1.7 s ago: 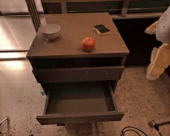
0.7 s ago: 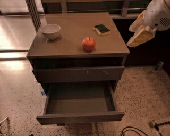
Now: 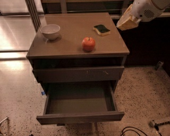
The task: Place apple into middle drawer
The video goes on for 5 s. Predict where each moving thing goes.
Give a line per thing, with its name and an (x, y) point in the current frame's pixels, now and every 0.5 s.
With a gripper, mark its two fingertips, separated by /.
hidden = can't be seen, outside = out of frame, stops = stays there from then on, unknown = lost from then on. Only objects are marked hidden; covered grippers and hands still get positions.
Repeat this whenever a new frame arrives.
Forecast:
robot gripper: (117, 27)/(118, 24) (116, 28)/(117, 26) (109, 31)/(111, 28) (100, 33)/(102, 30) (95, 40)/(99, 28) (92, 46)/(96, 27) (88, 49)/(92, 30) (84, 51)/(88, 34) (84, 52)/(87, 38) (84, 51)/(87, 40) (84, 51)/(87, 41)

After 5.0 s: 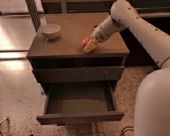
red apple: (89, 44) (92, 48) (94, 57) (95, 66) (94, 72) (95, 86) (94, 92) (93, 94) (90, 96) (90, 97) (89, 97)
robot gripper: (84, 51)/(87, 41) (87, 55)/(90, 44) (89, 64)/(92, 52) (90, 74)/(93, 61) (90, 80)/(92, 67) (91, 94)/(93, 81) (91, 100)/(92, 87) (90, 101)/(91, 88) (87, 103)/(88, 91) (87, 103)/(88, 92) (86, 104)/(87, 92)

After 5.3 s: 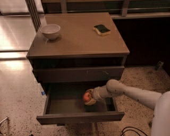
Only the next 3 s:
robot gripper: (86, 104)/(86, 92) (86, 105)/(86, 93) (86, 106)/(87, 94) (86, 106)/(87, 95) (86, 106)/(87, 95) (86, 107)/(87, 94) (87, 110)/(87, 92)

